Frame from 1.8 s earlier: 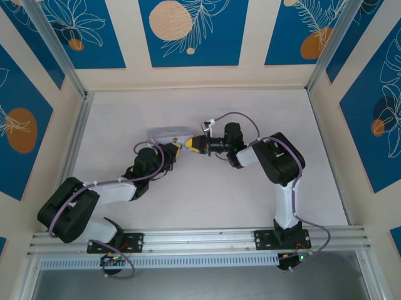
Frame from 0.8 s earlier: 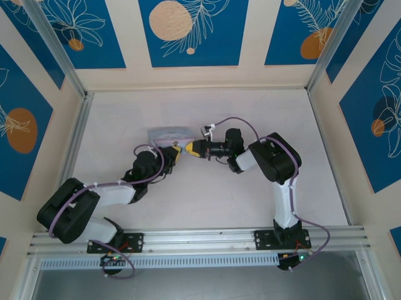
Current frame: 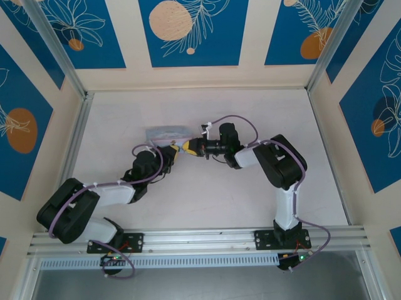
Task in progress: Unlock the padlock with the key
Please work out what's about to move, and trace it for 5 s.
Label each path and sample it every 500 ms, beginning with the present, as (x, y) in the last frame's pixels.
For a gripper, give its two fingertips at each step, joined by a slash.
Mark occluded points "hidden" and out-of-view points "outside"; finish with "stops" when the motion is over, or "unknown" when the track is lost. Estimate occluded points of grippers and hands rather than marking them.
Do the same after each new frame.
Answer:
light blue tin box: (170, 140) (172, 140) (172, 140) (174, 141) (178, 146) (181, 150) (182, 149) (183, 149) (187, 148) stops
small blue padlock: (179, 148) (181, 149) (180, 148) (181, 151) (184, 154) (187, 155) stops
small silver key: (184, 148) (186, 148) (184, 148) (185, 152) (189, 156) (192, 156) (192, 157) stops
robot's left gripper: (178, 149)/(178, 149) (181, 150)/(181, 150) (180, 147)/(180, 147) (180, 149)/(180, 149) (184, 155)/(185, 155) (186, 156)/(186, 156) (188, 157)/(188, 157) stops
robot's right gripper: (183, 148)/(183, 148) (187, 149)/(187, 149) (182, 146)/(182, 146) (182, 147)/(183, 150) (193, 155)/(197, 161) (193, 159)/(201, 156) (194, 162)/(201, 157) (192, 161)/(196, 158) stops

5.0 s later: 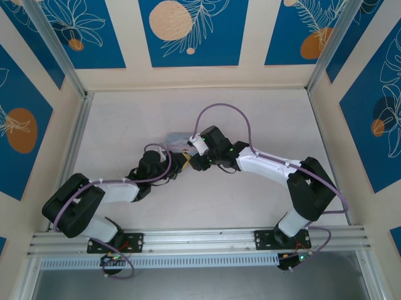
small blue padlock: (189, 157) (188, 157) (188, 157) (188, 157) (190, 162) (189, 167) (190, 167) (191, 164) (191, 163) stops
small silver key: (193, 160) (192, 160) (191, 161) (191, 160) (193, 165) (190, 172) (189, 173) (189, 171) stops
robot's left gripper: (189, 158)/(189, 158) (188, 159)/(188, 159) (188, 159)/(188, 159) (188, 158)/(188, 158) (190, 163)/(190, 163) (187, 172)/(193, 166) (172, 163)/(184, 153) (171, 160)/(185, 150) (161, 149)/(176, 137) (161, 149)/(176, 138) (160, 157)/(177, 148)
robot's right gripper: (192, 162)/(197, 157) (191, 162)/(194, 159) (189, 164)/(192, 160) (191, 162)/(191, 162) (190, 161)/(197, 157) (191, 173)/(200, 172) (190, 166)/(199, 168) (193, 154)/(202, 155) (186, 160)/(198, 160) (189, 164)/(196, 163) (196, 164)/(196, 164)

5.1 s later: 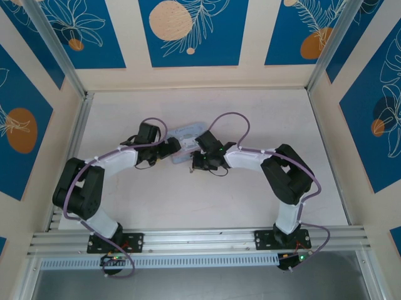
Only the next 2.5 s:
small blue padlock: (194, 163) (194, 159) (208, 149) (234, 154) (239, 155) (239, 155)
small silver key: (192, 169) (189, 164) (204, 153) (229, 159) (236, 161) (236, 161)
robot's left gripper: (161, 157)/(177, 148) (166, 155)/(181, 147) (169, 153)/(183, 144) (157, 154)/(175, 145) (109, 142)/(134, 136) (111, 150)/(134, 148)
robot's right gripper: (196, 164)/(197, 164) (196, 159)/(196, 159) (210, 141)/(210, 141) (233, 145)/(239, 155) (262, 130)/(278, 143) (264, 144)/(284, 149)

